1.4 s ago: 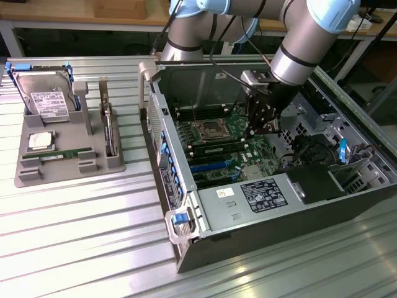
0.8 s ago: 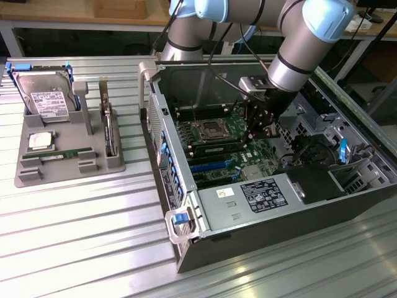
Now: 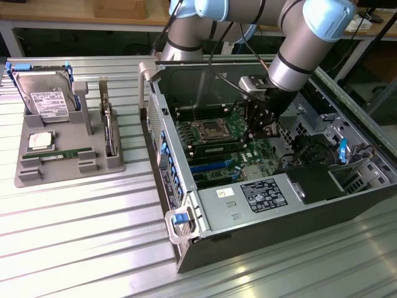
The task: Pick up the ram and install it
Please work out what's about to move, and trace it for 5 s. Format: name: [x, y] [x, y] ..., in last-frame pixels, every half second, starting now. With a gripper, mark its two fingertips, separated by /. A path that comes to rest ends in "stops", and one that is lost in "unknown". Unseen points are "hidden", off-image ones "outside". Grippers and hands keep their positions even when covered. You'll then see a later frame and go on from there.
gripper: [247, 139]/[247, 139] [238, 140]/[238, 140] [221, 142]/[221, 142] [202, 146]/[202, 146] [202, 146]/[202, 146] [214, 140]/[214, 140] [232, 135]/[232, 135] [247, 128]/[247, 128] [257, 121]/[257, 121] [265, 117]/[265, 117] [266, 116]/[266, 116]

